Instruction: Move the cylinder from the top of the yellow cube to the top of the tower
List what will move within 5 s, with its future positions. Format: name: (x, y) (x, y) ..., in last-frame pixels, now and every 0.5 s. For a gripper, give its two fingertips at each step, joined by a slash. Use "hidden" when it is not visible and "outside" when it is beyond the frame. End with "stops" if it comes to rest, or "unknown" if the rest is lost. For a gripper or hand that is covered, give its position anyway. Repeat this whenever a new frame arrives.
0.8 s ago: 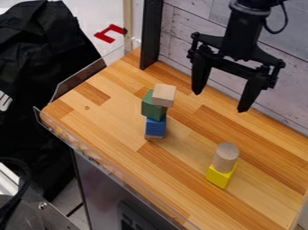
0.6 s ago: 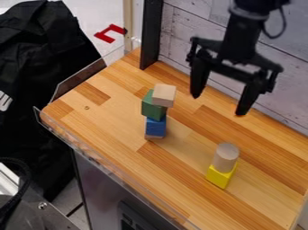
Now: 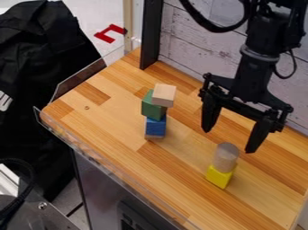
wooden cylinder: (226, 158) (226, 158) (225, 158) (225, 158) (227, 120) (223, 79) (202, 69) (188, 66) (172, 69) (165, 72) (164, 79)
black gripper: (206, 132)/(249, 152) (202, 146)/(243, 167) (205, 153)/(239, 170) (207, 159)/(236, 173) (210, 123)/(238, 133) (206, 83)/(234, 91) (186, 73)/(214, 81) (172, 71)/(200, 78) (156, 75)/(184, 81) (149, 79)/(177, 84) (147, 85)/(176, 91)

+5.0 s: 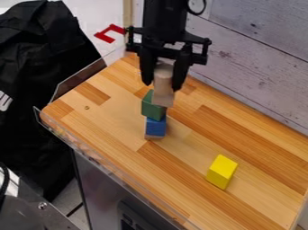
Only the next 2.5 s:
wooden cylinder: (164, 79) (164, 86) stops
black gripper: (147, 85)/(176, 91) (144, 89)/(177, 96) (143, 76)/(182, 81) (161, 50)/(206, 61) (180, 71)/(226, 86) (197, 104)/(242, 121)

